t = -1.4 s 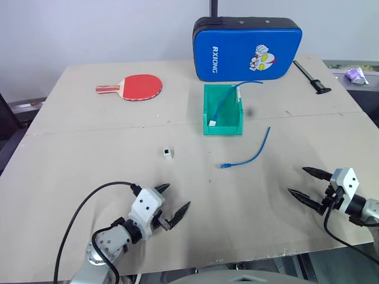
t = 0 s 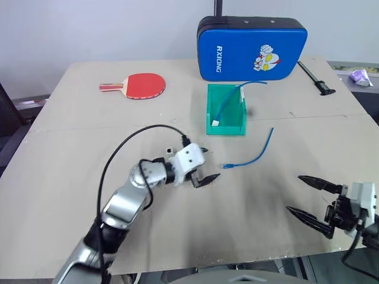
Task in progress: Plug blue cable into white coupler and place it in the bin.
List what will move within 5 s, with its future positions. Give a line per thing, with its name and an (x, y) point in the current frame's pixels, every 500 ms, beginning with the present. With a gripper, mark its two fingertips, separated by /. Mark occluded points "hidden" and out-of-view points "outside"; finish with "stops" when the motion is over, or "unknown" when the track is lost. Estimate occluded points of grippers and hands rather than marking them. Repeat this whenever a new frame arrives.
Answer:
blue network cable: (256, 155) (256, 155) (256, 155) (258, 155) (278, 136) (283, 129) (286, 126) (288, 126) (281, 126) (291, 121) (288, 118)
left gripper: (208, 150)/(221, 173) (214, 151)/(221, 175) (219, 155)/(225, 173) (229, 163)/(232, 170) (253, 154)/(254, 157) (258, 150)/(259, 153) (260, 150)/(261, 154) (254, 151)/(259, 159) (238, 155)/(250, 172) (156, 158)/(183, 165) (150, 145)/(177, 150)
right gripper: (297, 176)/(286, 206) (300, 177)/(288, 208) (297, 173)/(284, 203) (296, 171)/(283, 201) (270, 156)/(259, 173) (261, 143)/(253, 153) (258, 139)/(254, 143) (256, 136)/(253, 138) (251, 134)/(249, 137) (256, 131)/(253, 134) (252, 131)/(249, 135)

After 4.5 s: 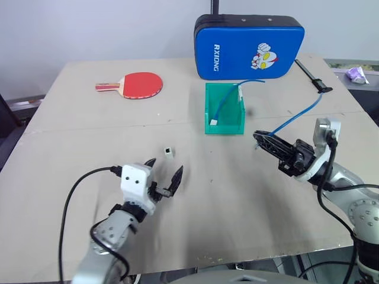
blue network cable: (291, 121) (288, 118) (278, 107) (266, 94) (263, 94) (259, 93) (250, 107) (244, 115) (245, 117) (249, 114) (239, 80)
white coupler: (169, 153) (169, 153) (177, 150) (206, 146) (218, 139) (227, 134) (228, 145) (228, 152) (228, 153) (231, 152) (223, 116)
left gripper: (156, 158)/(183, 165) (150, 145)/(177, 150) (169, 145)/(183, 148) (204, 143)/(213, 145) (215, 135)/(223, 139) (224, 130)/(231, 134) (225, 141)/(232, 145) (225, 147)/(234, 153) (218, 146)/(233, 157) (191, 148)/(207, 161) (171, 128)/(187, 145)
right gripper: (256, 131)/(253, 134) (252, 131)/(249, 135) (239, 125)/(236, 129) (224, 118)/(220, 122) (225, 117)/(221, 121) (226, 118)/(220, 123) (225, 131)/(220, 135) (224, 140)/(220, 144) (225, 141)/(220, 144) (228, 138)/(225, 141) (222, 100)/(218, 103)

